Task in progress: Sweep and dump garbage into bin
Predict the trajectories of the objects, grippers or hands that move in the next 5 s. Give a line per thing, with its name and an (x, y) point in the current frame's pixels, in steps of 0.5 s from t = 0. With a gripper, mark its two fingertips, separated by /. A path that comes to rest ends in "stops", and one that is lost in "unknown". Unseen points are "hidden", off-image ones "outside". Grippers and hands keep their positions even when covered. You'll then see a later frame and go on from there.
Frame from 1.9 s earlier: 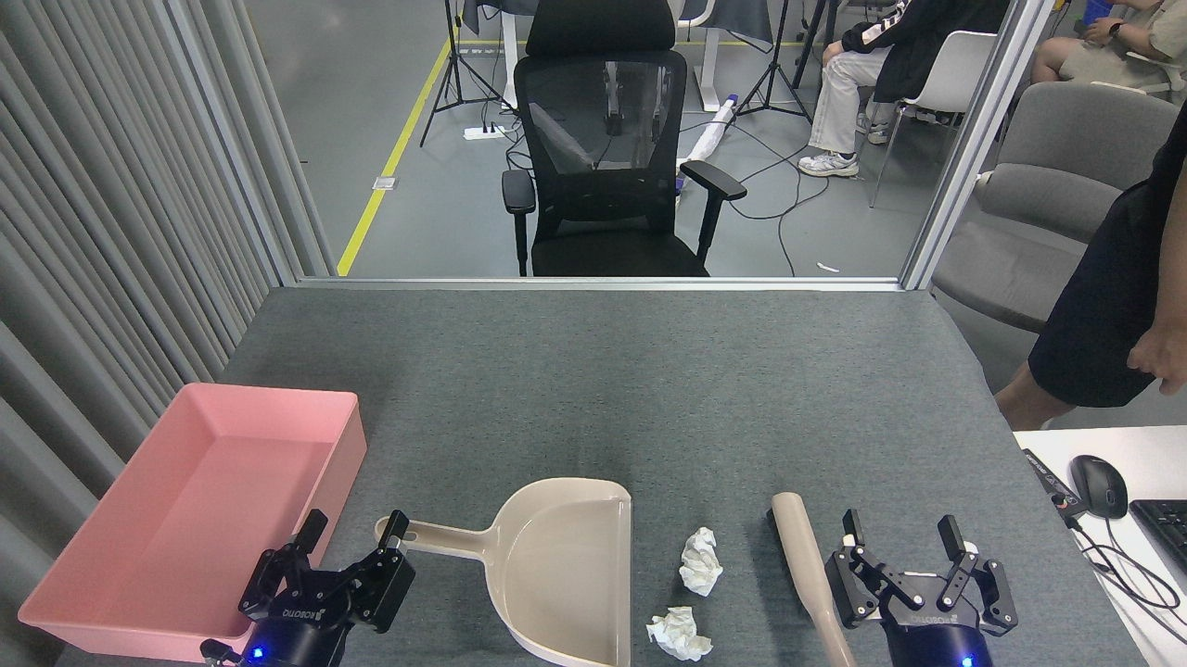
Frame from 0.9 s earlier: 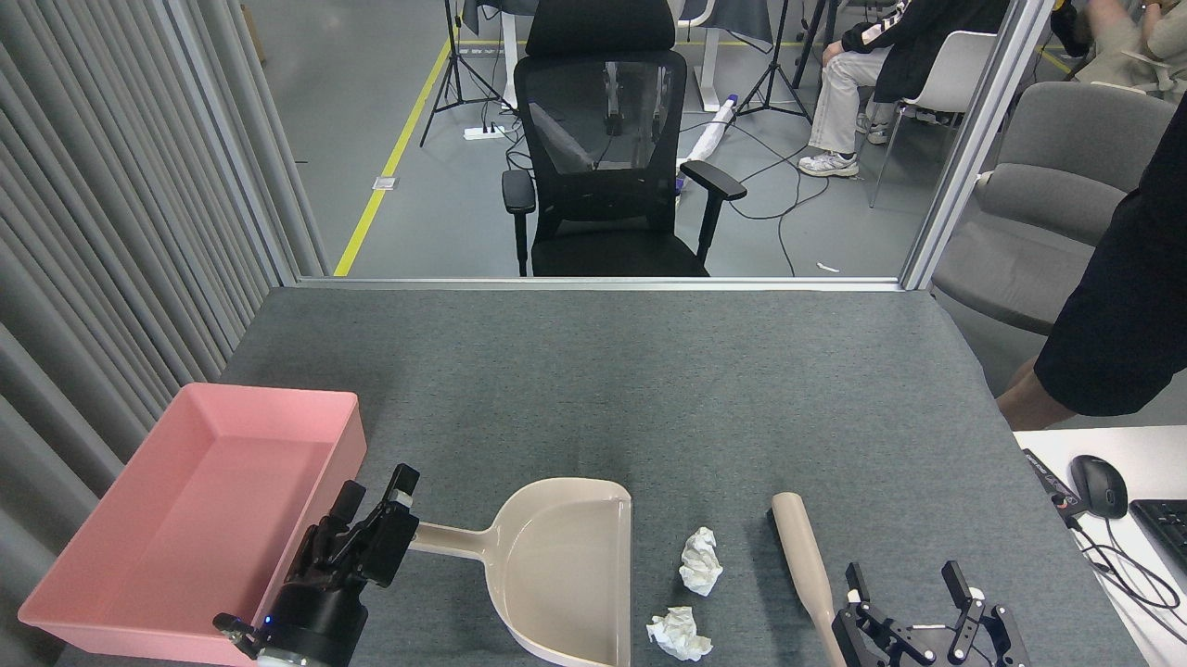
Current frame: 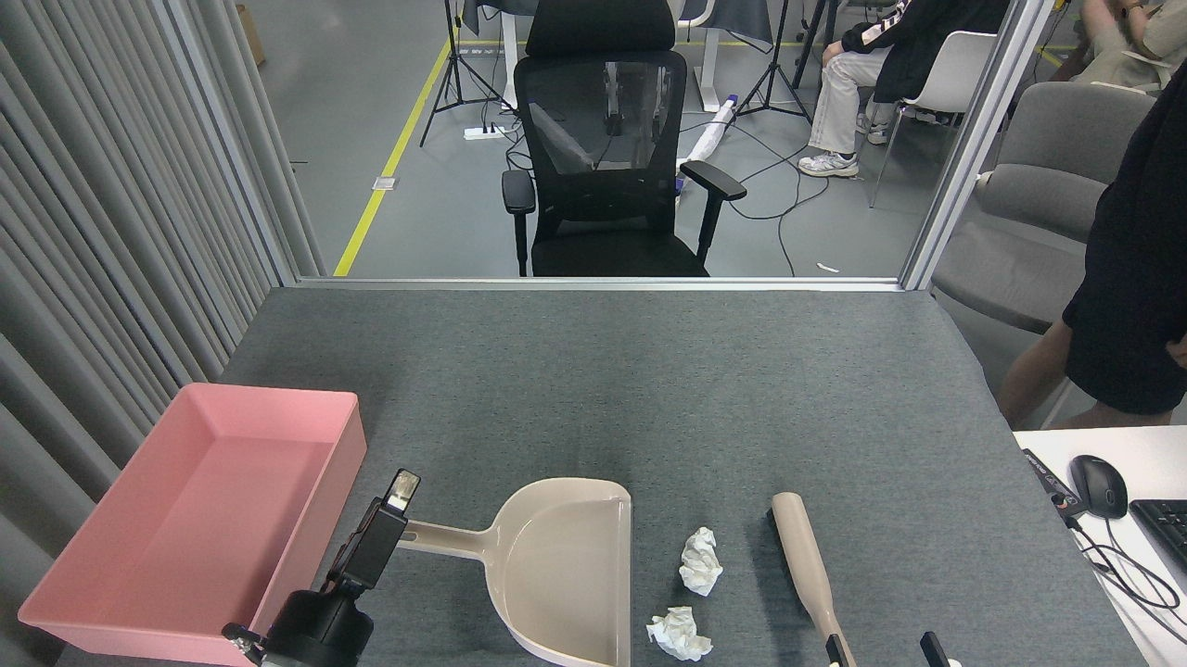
robot's left gripper: (387, 502)/(408, 475) (387, 514)/(408, 489) (386, 521)/(408, 497) (387, 522)/(409, 498) (401, 544)/(418, 517) (414, 559)/(428, 532) stops
robot's right gripper: (924, 633)/(838, 636) (904, 657)/(820, 662) (886, 664)/outside outside (887, 665)/outside (880, 665)/outside (868, 648)/(818, 651) stops

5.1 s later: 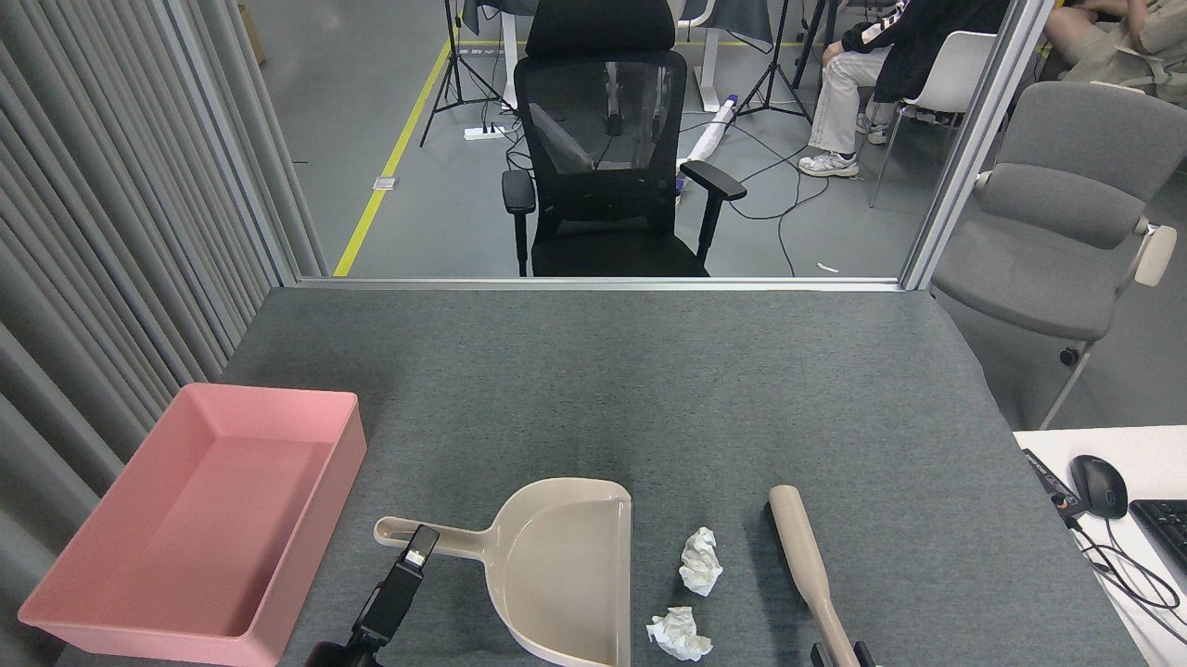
beige hand brush: (810, 580) (810, 580) (808, 580) (803, 580) (805, 582) (805, 585) (805, 585) (802, 585) (792, 591) (731, 594) (652, 569)
crumpled white paper ball: (699, 561) (699, 561) (699, 561) (699, 561) (699, 561) (699, 561) (699, 561) (699, 561) (699, 561) (666, 566) (566, 582)
crumpled white paper ball: (679, 634) (679, 634) (679, 634) (679, 634) (679, 634) (679, 634) (679, 634) (679, 634) (679, 634) (665, 636) (625, 642)
robot's left gripper: (413, 554)/(428, 529) (414, 554)/(428, 529) (416, 552)/(430, 527) (434, 571)/(449, 542) (434, 562)/(451, 527) (433, 543)/(450, 505) (440, 530)/(452, 506) (445, 522)/(449, 513) (442, 531)/(446, 525) stops
robot's right gripper: (860, 644)/(818, 647) (851, 643)/(826, 644) (843, 643)/(837, 644) (837, 647)/(837, 647) (840, 652)/(840, 652) (842, 657)/(840, 657) (844, 657)/(842, 657) (842, 656)/(840, 656) (839, 663)/(838, 664) outside (654, 651)/(654, 651)

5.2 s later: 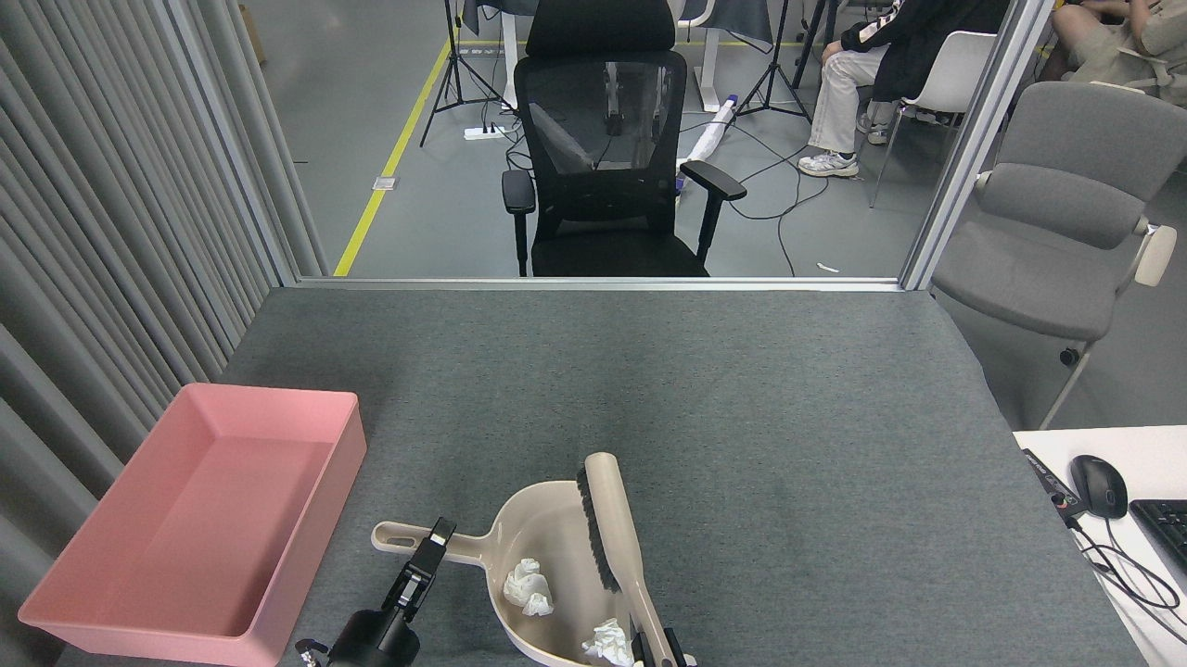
beige dustpan: (542, 571) (542, 571) (542, 571) (544, 571) (548, 570) (549, 562) (548, 532) (482, 472) (393, 422) (262, 422) (180, 438)
beige hand brush: (623, 560) (693, 576) (630, 592) (657, 565) (757, 563) (821, 590) (885, 611) stops
crumpled white paper ball: (529, 587) (530, 589) (530, 589) (532, 589) (535, 588) (538, 581) (535, 552) (471, 494) (384, 446) (255, 448) (175, 466)
crumpled white paper ball: (610, 645) (606, 645) (594, 645) (578, 640) (582, 636) (586, 626) (583, 589) (519, 527) (432, 476) (305, 472) (227, 487)
robot's left gripper: (445, 532)/(448, 525) (445, 533)/(449, 526) (445, 533)/(448, 526) (450, 533)/(453, 526) (450, 534)/(453, 526) (452, 534)/(454, 526) (444, 506)/(444, 498) (425, 443)/(423, 435) (259, 409)/(256, 401) (139, 422)/(136, 414) (48, 445)/(45, 437)
robot's right gripper: (653, 630)/(653, 630) (725, 655)/(724, 656) outside (661, 632)/(661, 632) (809, 633)/(802, 633) (906, 659)/(820, 652) (941, 657)/(853, 645) (949, 658)/(864, 642) (950, 653)/(865, 637) (946, 650)/(861, 635) (938, 639)/(854, 624)

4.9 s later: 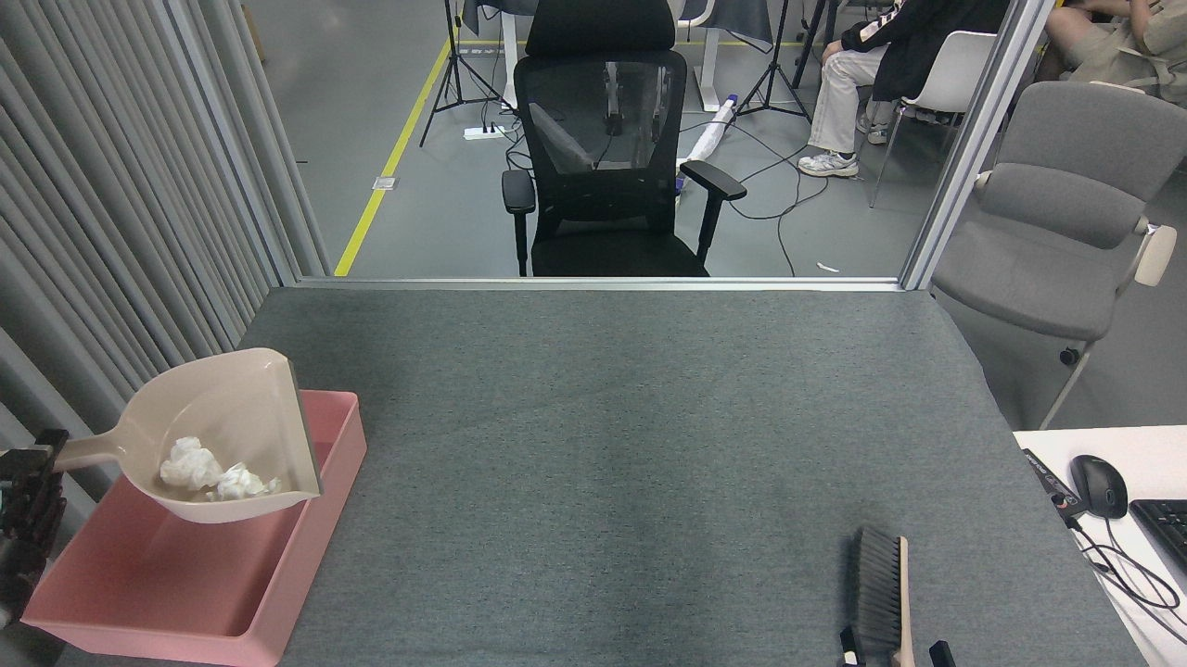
beige dustpan: (195, 437) (129, 445) (112, 449) (112, 437) (84, 420) (92, 393) (195, 359) (445, 461) (547, 532) (571, 531) (563, 527)
crumpled white paper ball: (189, 465) (122, 472) (103, 475) (128, 464) (173, 456) (261, 460) (265, 445) stops
crumpled white paper ball: (241, 485) (176, 497) (160, 506) (166, 503) (167, 500) (262, 544) stops
robot's left gripper: (66, 444)/(63, 435) outside outside outside outside outside (49, 316)/(47, 312) (348, 417)/(348, 412) (457, 493)/(458, 488) (473, 485)/(475, 478) (468, 480)/(473, 469)

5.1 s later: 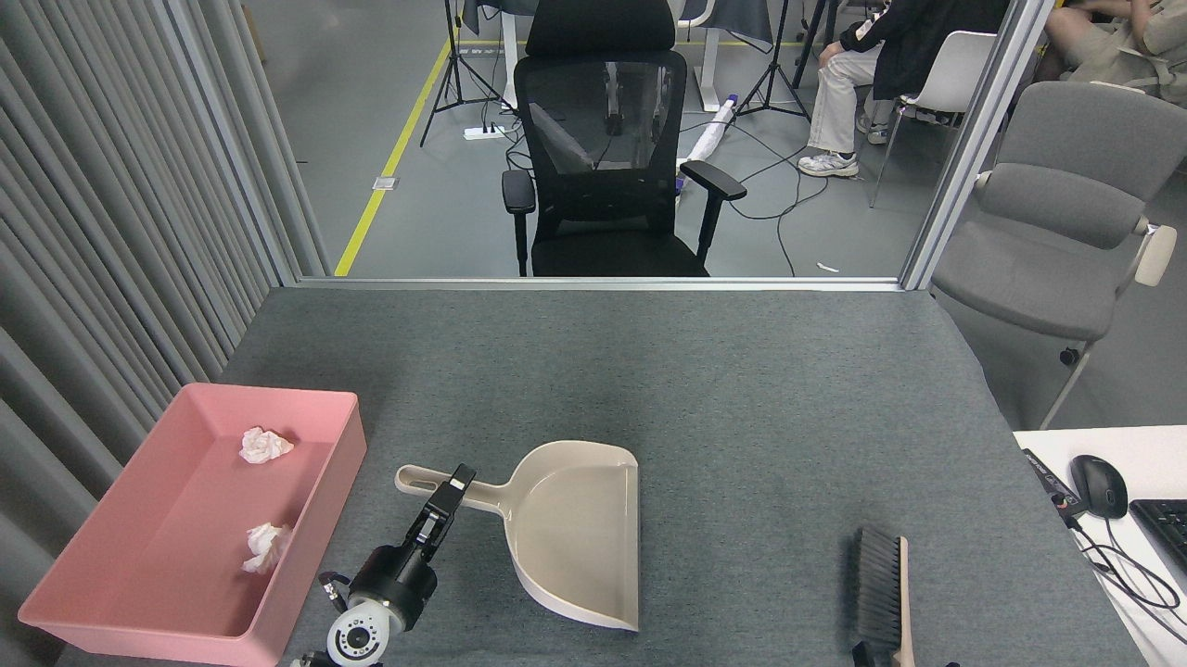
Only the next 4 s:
robot's left gripper: (460, 485)/(468, 466) (436, 520)/(452, 482) (405, 554)/(424, 517) (382, 567)/(405, 536) (388, 533)/(444, 531) (384, 488)/(446, 488) (356, 483)/(429, 492) (348, 487)/(421, 489) (339, 476)/(414, 478)
robot's right gripper: (949, 662)/(866, 643) (953, 665)/(869, 646) (943, 660)/(861, 643) (936, 604)/(855, 591) (902, 500)/(819, 493) (878, 486)/(797, 478) (888, 485)/(806, 482) (874, 483)/(794, 485) (871, 480)/(791, 480)

